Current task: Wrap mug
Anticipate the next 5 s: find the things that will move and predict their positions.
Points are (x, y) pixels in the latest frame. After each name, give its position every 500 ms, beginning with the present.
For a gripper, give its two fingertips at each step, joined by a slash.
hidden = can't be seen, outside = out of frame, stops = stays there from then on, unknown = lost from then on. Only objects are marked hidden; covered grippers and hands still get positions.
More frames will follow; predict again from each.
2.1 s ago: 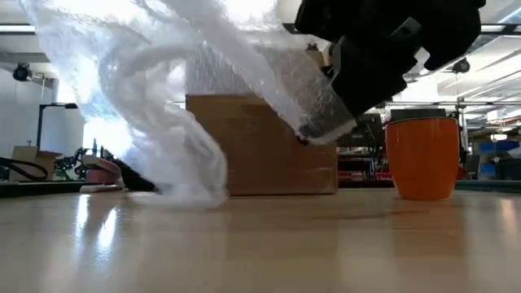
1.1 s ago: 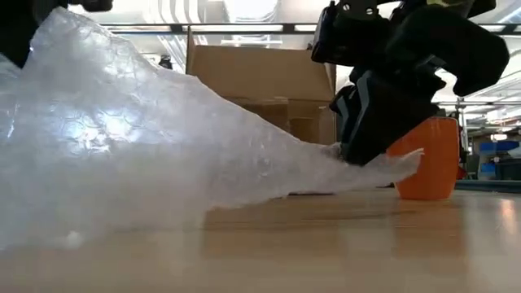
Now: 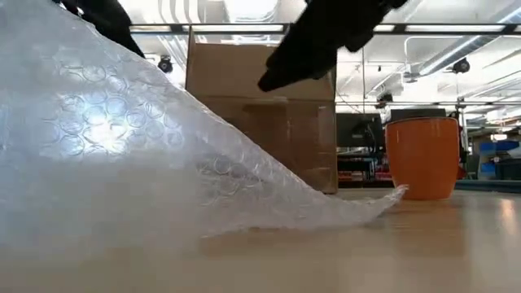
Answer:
clear bubble wrap sheet: (114, 146) (134, 153) (122, 114) (105, 97) (101, 94) (97, 96) (94, 93) (91, 91) (138, 103) (236, 110) (256, 122)
left gripper: (138, 69)/(148, 62) (74, 96)/(86, 90) outside outside outside outside outside outside outside (94, 53)/(114, 45) (93, 146)/(114, 143)
right gripper: (264, 90)/(260, 83) (269, 144)/(262, 139) (294, 170)/(282, 167) (308, 171)/(295, 165) (277, 110)/(270, 98) (245, 60)/(240, 29) (234, 48)/(229, 25) (224, 37)/(218, 20) (260, 54)/(255, 42) (379, 58)/(373, 50) (411, 73)/(405, 66)

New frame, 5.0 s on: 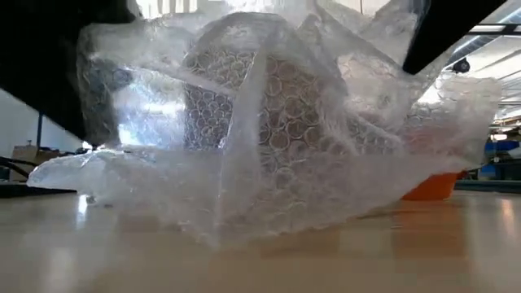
clear bubble wrap sheet: (256, 122) (272, 117) (288, 112) (294, 110) (297, 113) (286, 108) (272, 99) (258, 117) (266, 124) (275, 135) (288, 160)
left gripper: (93, 146)/(114, 143) (104, 161)/(133, 151) (105, 119)/(113, 114) (100, 90)/(111, 82) (119, 175)/(147, 143) (74, 132)/(97, 104) (13, 56)/(26, 40) (0, 65)/(8, 52) outside outside outside
right gripper: (411, 73)/(405, 66) (405, 68)/(398, 62) (417, 62)/(409, 56) (426, 58)/(418, 51) (422, 57)/(414, 51) (443, 81)/(435, 75) (469, 112)/(461, 106) (503, 150)/(494, 144) outside outside outside

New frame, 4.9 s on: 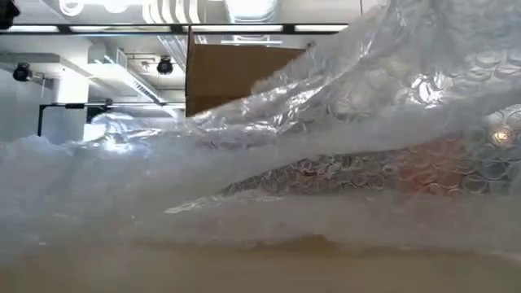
clear bubble wrap sheet: (289, 159) (285, 167) (282, 176) (281, 177) (281, 177) (284, 172) (278, 155) (265, 146) (278, 197) (269, 219) (269, 221)
left gripper: outside outside (4, 103)/(15, 94) outside outside outside outside outside outside outside (34, 181)/(49, 177)
right gripper: outside outside (198, 179)/(190, 177) (205, 38)/(196, 32) (175, 101)/(162, 90) (172, 203)/(157, 195) (220, 166)/(205, 160) outside (325, 109)/(316, 110) (354, 68)/(342, 70) (409, 117)/(410, 113)

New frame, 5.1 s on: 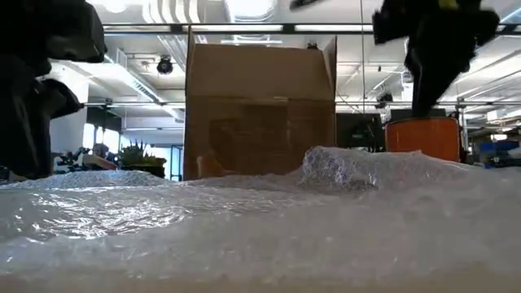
clear bubble wrap sheet: (269, 221) (269, 221) (269, 221) (269, 222) (269, 227) (269, 228) (269, 228) (262, 225) (217, 189) (163, 144) (129, 119)
orange mug: (422, 158) (412, 135) (307, 62) (228, 101) (194, 135) (188, 141) (188, 141) (188, 141) (190, 142) (194, 143) (195, 143)
left gripper: (34, 181)/(49, 177) (43, 183)/(57, 178) (56, 179)/(73, 174) (46, 183)/(61, 178) (48, 184)/(63, 179) (41, 181)/(56, 176) (42, 175)/(57, 170) (57, 168)/(69, 163) (81, 128)/(95, 122) (107, 81)/(125, 74) (127, 60)/(147, 51)
right gripper: (420, 126)/(423, 122) (412, 118)/(416, 113) (313, 30)/(319, 23) (228, 79)/(233, 71) (197, 99)/(201, 91) (317, 31)/(316, 25) (486, 113)/(486, 103) (519, 181)/(519, 168) (425, 145)/(423, 132) (304, 88)/(301, 72) (221, 51)/(217, 35)

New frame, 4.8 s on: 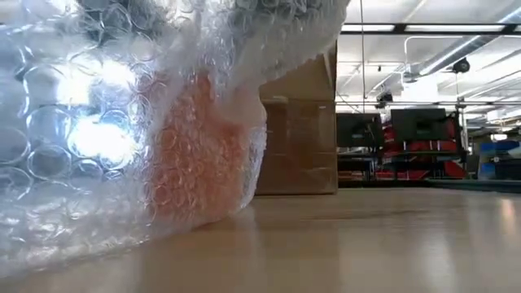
clear bubble wrap sheet: (130, 118) (126, 120) (120, 123) (116, 125) (122, 123) (127, 122) (129, 128) (130, 134) (132, 126) (132, 129) (130, 132)
left gripper: (122, 53)/(142, 45) (135, 71)/(153, 62) (134, 80)/(152, 71) (122, 69)/(142, 62) (122, 50)/(142, 43) (126, 41)/(147, 35) (142, 70)/(162, 62) (142, 72)/(159, 65) (134, 28)/(155, 24) (102, 37)/(126, 28) (122, 65)/(144, 56)
right gripper: (232, 53)/(228, 37) (204, 48)/(200, 32) (192, 40)/(188, 24) (203, 41)/(201, 26) (212, 61)/(216, 51) (221, 78)/(230, 72) (223, 77)/(235, 70) (199, 53)/(212, 45) (243, 81)/(254, 77) (236, 80)/(248, 77) (236, 80)/(247, 75)

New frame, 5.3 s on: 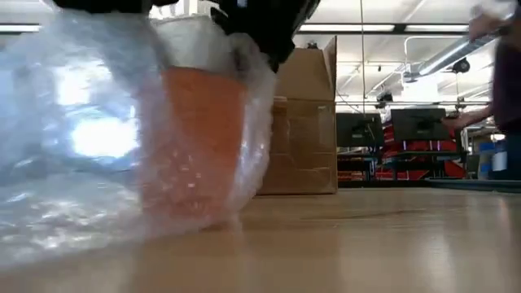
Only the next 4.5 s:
clear bubble wrap sheet: (129, 134) (131, 145) (135, 154) (126, 154) (125, 153) (127, 152) (132, 147) (137, 142) (132, 155) (132, 161)
orange mug: (193, 142) (199, 141) (204, 140) (201, 132) (202, 134) (207, 138) (216, 136) (225, 134) (213, 139) (212, 140)
left gripper: (134, 81)/(155, 73) (132, 75)/(155, 67) (142, 80)/(164, 70) (117, 68)/(141, 60) (134, 62)/(160, 53) (149, 56)/(175, 46) (101, 42)/(124, 35) (53, 28)/(73, 23) (4, 61)/(24, 49) outside
right gripper: (236, 80)/(246, 75) (234, 78)/(243, 74) (251, 77)/(257, 72) (204, 58)/(215, 52) (216, 71)/(226, 64) (241, 90)/(249, 81) (247, 90)/(255, 81) (252, 90)/(260, 81) (244, 91)/(252, 83) (243, 91)/(251, 83)

